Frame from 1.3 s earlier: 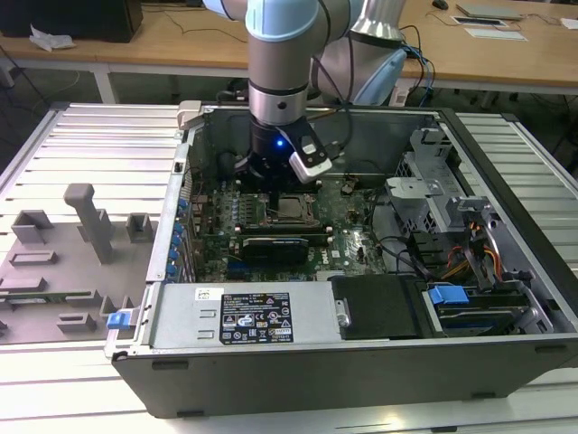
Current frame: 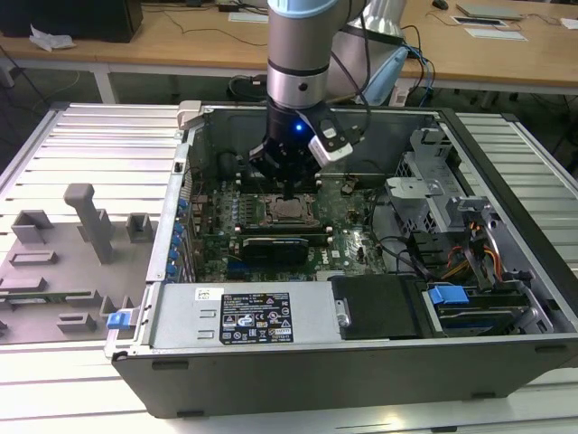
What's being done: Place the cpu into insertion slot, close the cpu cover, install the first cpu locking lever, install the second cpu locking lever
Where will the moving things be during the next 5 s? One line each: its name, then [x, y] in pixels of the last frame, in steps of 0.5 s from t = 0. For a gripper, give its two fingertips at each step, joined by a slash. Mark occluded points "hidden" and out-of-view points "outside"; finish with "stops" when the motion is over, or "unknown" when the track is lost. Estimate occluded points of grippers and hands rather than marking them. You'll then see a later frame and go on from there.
gripper: [288, 197]/[288, 197] [288, 197]/[288, 197] [288, 197]/[288, 197] [288, 197]/[288, 197] [288, 197]/[288, 197] [286, 197]/[286, 197] [276, 197]/[276, 197] [276, 194]/[275, 194] [276, 190]/[275, 190] [268, 190]/[267, 190] [260, 190]/[260, 190]

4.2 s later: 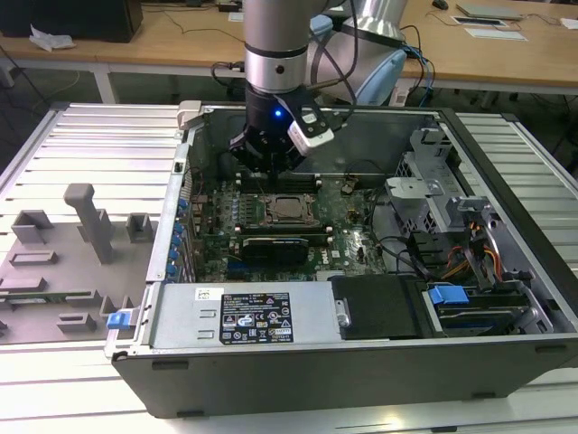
thin metal cpu locking lever: [258, 184] [258, 184] [258, 184] [258, 184] [258, 184] [258, 184] [258, 184] [262, 183] [271, 184] [284, 186] [284, 186]
gripper: [273, 190]/[272, 190] [264, 190]/[264, 190] [256, 190]/[256, 190] [250, 186]/[250, 186] [246, 181]/[245, 181] [244, 177]/[243, 177] [244, 173]/[243, 173] [252, 173]/[252, 173] [265, 173]/[265, 173] [281, 173]/[281, 173] [289, 175]/[289, 175]

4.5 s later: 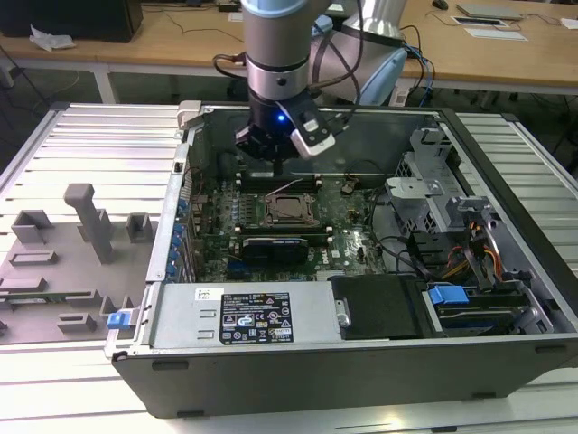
gripper: [281, 173]/[281, 173] [289, 175]/[289, 175] [294, 175]/[293, 175] [294, 175]/[293, 175] [293, 177]/[293, 177] stops

